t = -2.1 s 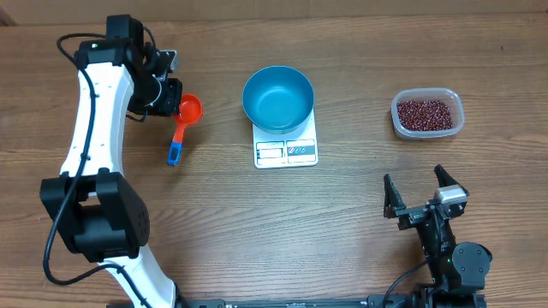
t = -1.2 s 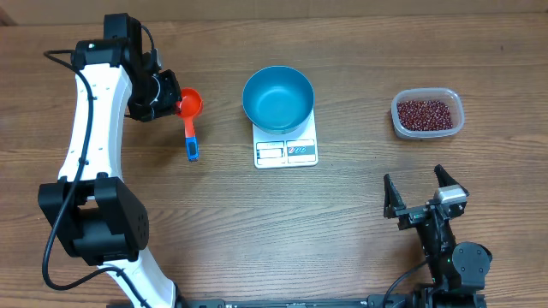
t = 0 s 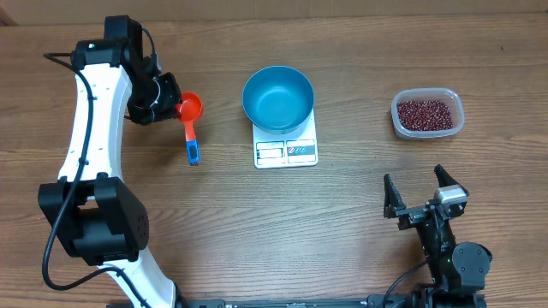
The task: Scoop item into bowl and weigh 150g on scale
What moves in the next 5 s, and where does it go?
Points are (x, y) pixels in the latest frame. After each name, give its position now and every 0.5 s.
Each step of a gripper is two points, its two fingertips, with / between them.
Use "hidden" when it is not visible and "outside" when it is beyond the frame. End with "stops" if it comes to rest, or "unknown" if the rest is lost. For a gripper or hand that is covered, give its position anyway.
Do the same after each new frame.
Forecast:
red measuring scoop with blue handle: (190, 122) (192, 123) (193, 122) (205, 119) (211, 120) (217, 122) (220, 122) (221, 122) (221, 123) (222, 123) (230, 121)
robot's left gripper: (178, 114)/(178, 114) (178, 117)/(178, 117) (178, 117)/(178, 117) (191, 115)/(191, 114) (200, 116)/(200, 115) (200, 116)/(200, 116) (205, 117)/(205, 117) (205, 117)/(205, 117) (205, 117)/(205, 117) (207, 117)/(207, 117) (212, 119)/(213, 119)

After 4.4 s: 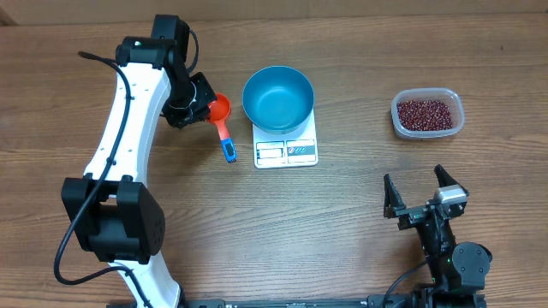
red measuring scoop with blue handle: (221, 123) (229, 121) (236, 119) (244, 113) (264, 115) (287, 122) (288, 121) (289, 120) (290, 119) (305, 117) (319, 119)
robot's left gripper: (206, 117)/(206, 117) (212, 118)/(213, 118) (218, 119)/(218, 119) (227, 112)/(227, 112) (247, 119)/(247, 118) (267, 124)/(267, 124) (267, 124)/(267, 124) (266, 124)/(267, 124) (268, 124)/(268, 124) (282, 122)/(282, 121) (301, 129)/(301, 129)
robot's right gripper: (389, 176)/(435, 167) (389, 176)/(435, 167) (389, 176)/(435, 167) (389, 176)/(435, 167) (389, 176)/(435, 167) (390, 175)/(436, 166) (400, 183)/(443, 180) (375, 157)/(406, 154) (351, 129)/(364, 142) (328, 123)/(339, 136) (330, 116)/(340, 133)

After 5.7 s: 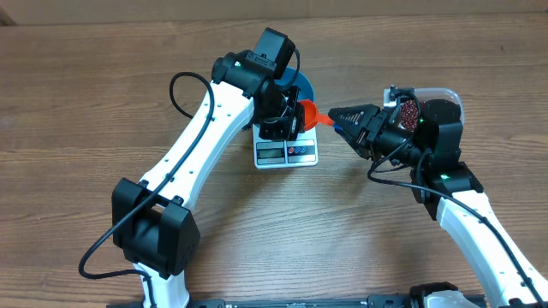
red measuring scoop with blue handle: (322, 119) (325, 119) (324, 120) (342, 134) (379, 137) (407, 142) (411, 147) stops
robot's left gripper: (301, 129)/(301, 129) (305, 130)/(305, 130) (303, 145)/(308, 116) (291, 147)/(314, 109) (284, 139)/(321, 116) (303, 126)/(303, 126) (281, 115)/(281, 115) (291, 131)/(291, 131) (298, 143)/(299, 143) (299, 149)/(299, 149) (293, 148)/(293, 148)
robot's right gripper: (334, 113)/(339, 124) (337, 113)/(340, 120) (339, 121)/(339, 121) (345, 132)/(345, 132) (391, 136)/(391, 136) (417, 148)/(417, 148) (417, 152)/(417, 152) stops

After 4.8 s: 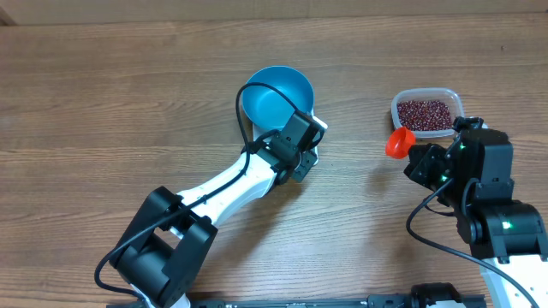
robot's left gripper: (296, 151)/(296, 151) (288, 145)/(288, 145) (289, 147)/(289, 147) (289, 151)/(289, 151) (290, 151)/(290, 151) (290, 149)/(291, 149) (289, 150)/(289, 150) (286, 147)/(293, 151) (249, 134)/(290, 156) (230, 132)/(273, 150) (232, 133)/(274, 150)

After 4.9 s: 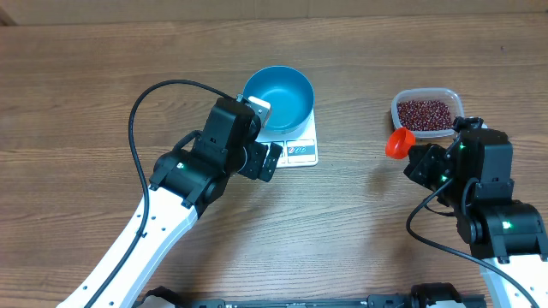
red measuring scoop with blue handle: (408, 148) (408, 149) (408, 149) (408, 150) (408, 150) (408, 150) (426, 138) (448, 124) (458, 110) (447, 113) (444, 115)
robot's left gripper: (232, 133)/(274, 150) (232, 132)/(274, 149) (234, 125)/(277, 143) (224, 119)/(268, 135) (222, 116)/(266, 133) (230, 118)/(273, 138) stops
robot's right gripper: (414, 151)/(414, 151) (414, 151)/(414, 151) (414, 153)/(414, 153) (414, 153)/(414, 153) (414, 153)/(414, 153) (414, 152)/(414, 153) (419, 152)/(419, 152) (449, 129)/(449, 129) (461, 110)/(461, 110) (450, 115)/(450, 115) (449, 114)/(449, 114)

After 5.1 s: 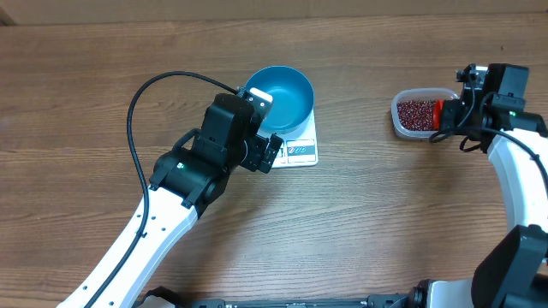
red measuring scoop with blue handle: (444, 115) (436, 117) (431, 119) (430, 119) (426, 118) (427, 119) (427, 120) (428, 119) (431, 119) (443, 117) (439, 116)
robot's right gripper: (448, 115)/(448, 115) (434, 122)/(434, 122) (430, 124)/(430, 124) (426, 125)/(426, 126) (424, 126)/(424, 126) (431, 127)/(431, 127) (429, 127)/(429, 127) (436, 128)/(437, 128) (439, 128)/(439, 128) (451, 127)/(451, 128) (450, 126)/(450, 126)

